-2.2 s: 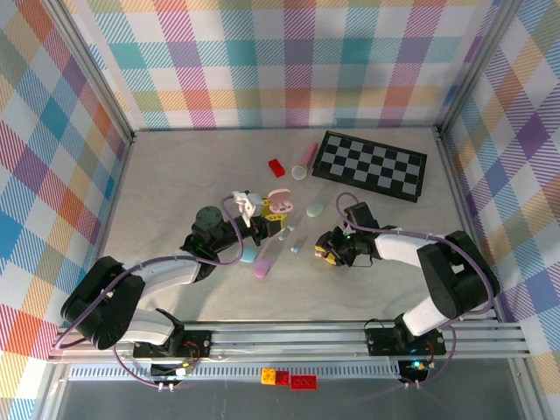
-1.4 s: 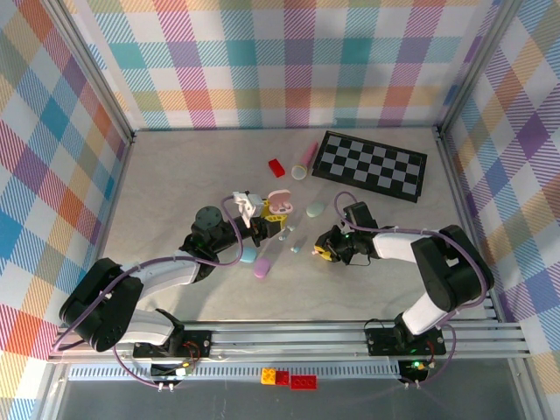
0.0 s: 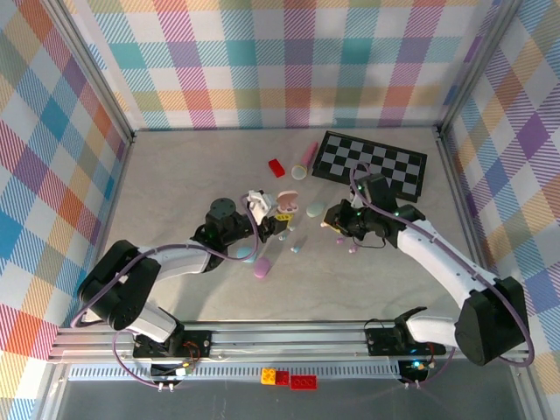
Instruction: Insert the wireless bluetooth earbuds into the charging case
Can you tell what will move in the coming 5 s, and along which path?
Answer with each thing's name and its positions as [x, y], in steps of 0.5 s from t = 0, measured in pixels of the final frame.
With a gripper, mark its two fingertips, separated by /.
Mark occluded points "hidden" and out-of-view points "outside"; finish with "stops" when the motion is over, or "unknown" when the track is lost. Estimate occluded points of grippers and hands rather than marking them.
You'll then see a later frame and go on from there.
pink charging case: [288, 202] [302, 205] [309, 209] [309, 209] [309, 209] [307, 208] [308, 208] [308, 202] [306, 194] [304, 192] [309, 196]
pink earbud: [324, 225] [313, 211] [308, 210] [305, 209] hidden [305, 214] [304, 214] hidden hidden hidden hidden
robot's left gripper: [286, 205]/[291, 214] [299, 206]/[304, 216] [308, 213]/[312, 224] [308, 211]/[312, 222] [308, 212]/[312, 222] [306, 212]/[310, 222] [306, 212]/[310, 222] [308, 202]/[313, 212] [308, 191]/[313, 201] [307, 189]/[312, 200] [306, 189]/[313, 204]
robot's right gripper: [324, 221]/[328, 224] [314, 204]/[318, 206] [309, 206]/[312, 208] [306, 211]/[310, 213] [303, 211]/[310, 214] [310, 201]/[324, 206] [306, 194]/[324, 203] [312, 194]/[329, 206] [303, 185]/[311, 200] [302, 188]/[304, 194] [304, 191]/[306, 196]

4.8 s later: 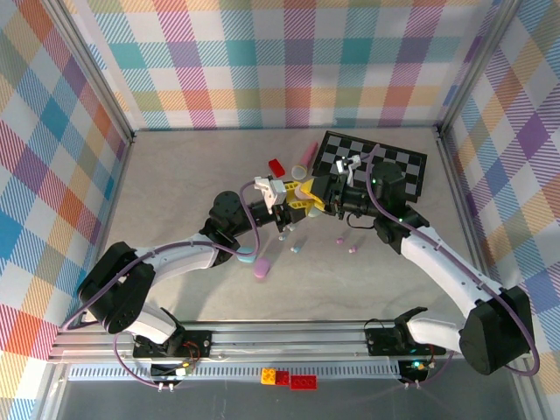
pink charging case: [304, 192] [317, 200] [342, 209] [349, 213] stops
robot's left gripper: [308, 190]/[312, 200] [295, 188]/[309, 217] [285, 205]/[299, 236] [287, 214]/[298, 245] [286, 214]/[298, 245] [274, 208]/[291, 237] [242, 234]/[271, 247] [243, 262]/[266, 270] [255, 267]/[275, 275] [255, 270]/[276, 277] [273, 267]/[294, 271]
robot's right gripper: [304, 188]/[305, 193] [310, 194]/[314, 199] [341, 205]/[346, 211] [350, 211]/[355, 216] [344, 203]/[348, 209] [348, 196]/[367, 213] [344, 204]/[366, 217] [342, 211]/[364, 225] stops

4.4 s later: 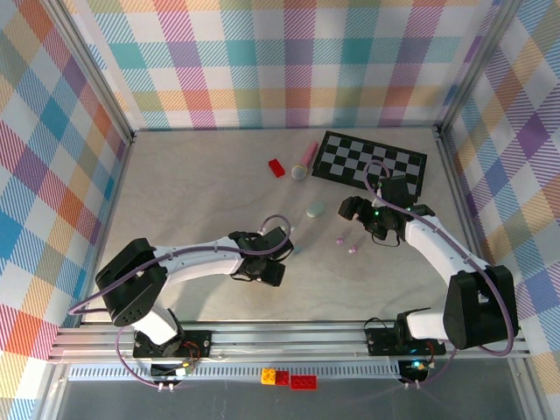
purple charging case: hidden hidden hidden [281, 260] [281, 260] hidden hidden [286, 227] [287, 218] [286, 224] [287, 229]
robot's left gripper: [253, 268]/[274, 275] [272, 269]/[293, 274] [250, 234]/[270, 231] [204, 235]/[221, 223] [204, 236]/[222, 224] [204, 237]/[222, 225] [204, 234]/[226, 222] [214, 202]/[237, 208] [266, 217]/[274, 238] [284, 223]/[287, 240] [288, 229]/[289, 242]
robot's right gripper: [342, 212]/[364, 226] [344, 211]/[366, 224] [322, 222]/[346, 223] [277, 253]/[299, 243] [275, 262]/[292, 255] [277, 264]/[289, 258] [277, 263]/[287, 257] [291, 235]/[298, 228] [293, 227]/[297, 218] [292, 236]/[294, 227] [295, 242]/[296, 233]

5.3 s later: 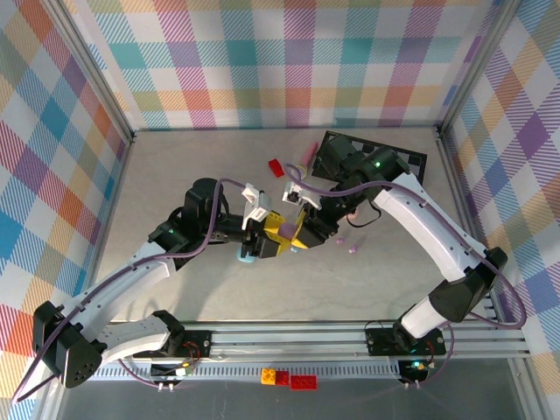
purple charging case: [288, 231] [290, 235] [291, 240] [293, 240] [294, 229] [297, 222] [297, 219] [297, 218] [297, 220] stops
robot's left gripper: [290, 230]/[290, 244] [290, 234]/[290, 243] [289, 239]/[289, 249] [289, 239]/[289, 248] [291, 228]/[292, 237] [294, 222]/[295, 231] [294, 222]/[295, 230] [294, 223]/[295, 232] [295, 223]/[296, 232] [294, 222]/[296, 231] [295, 227]/[296, 236]
robot's right gripper: [296, 243]/[296, 234] [297, 244]/[297, 234] [297, 241]/[300, 223] [302, 228]/[308, 208] [303, 233]/[309, 209] [303, 228]/[309, 202] [306, 209]/[317, 185] [304, 209]/[316, 184] [301, 226]/[308, 198] [299, 228]/[305, 205] [308, 218]/[316, 196]

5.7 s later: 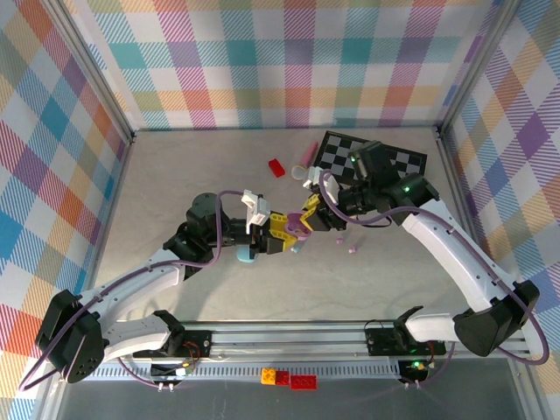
purple charging case: [298, 226] [298, 221] [298, 212] [296, 212] [295, 215] [294, 216] [295, 214] [295, 211] [294, 207] [296, 203] [300, 200]
robot's left gripper: [295, 229]/[296, 238] [295, 221]/[296, 242] [293, 213]/[297, 238] [293, 216]/[297, 235] [294, 216]/[297, 234] [295, 220]/[297, 232] [295, 219]/[297, 229] [295, 215]/[297, 225] [293, 211]/[296, 221] [296, 207]/[299, 217] [300, 205]/[302, 216]
robot's right gripper: [301, 220]/[303, 213] [303, 212]/[303, 210] [302, 202]/[303, 200] [300, 202]/[301, 200] [298, 208]/[299, 206] [298, 209]/[298, 207] [295, 214]/[299, 198] [321, 193]/[333, 172] [352, 180]/[368, 183] [351, 232]/[362, 241] [351, 237]/[361, 245]

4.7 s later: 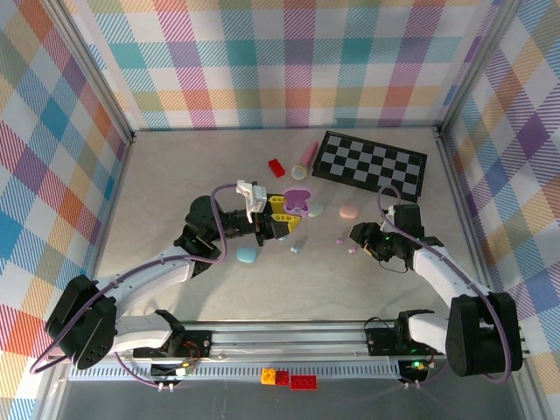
purple charging case: [297, 202] [302, 199] [303, 198] [300, 198] [299, 199] [298, 200] [297, 201] [298, 201] [301, 199] [305, 195] [305, 195]
purple earbud: [353, 250] [353, 250] [352, 250] [351, 250] [350, 250] [348, 250] [348, 250] [350, 245] [353, 235] hidden hidden
robot's left gripper: [296, 205]/[299, 216] [302, 204]/[304, 215] [303, 202]/[304, 212] [299, 202]/[300, 213] [299, 202]/[300, 213] [298, 203]/[299, 215] [297, 203]/[298, 214] [296, 204]/[298, 215] [300, 203]/[304, 213] [304, 199]/[308, 209] [305, 200]/[309, 209]
robot's right gripper: [350, 235]/[361, 244] [350, 239]/[360, 247] [349, 240]/[358, 247] [348, 243]/[356, 249] [349, 244]/[353, 247] [347, 244]/[352, 248] [349, 245]/[352, 248] [353, 242]/[356, 244] [352, 227]/[356, 229] [323, 206]/[328, 206] [305, 196]/[310, 196]

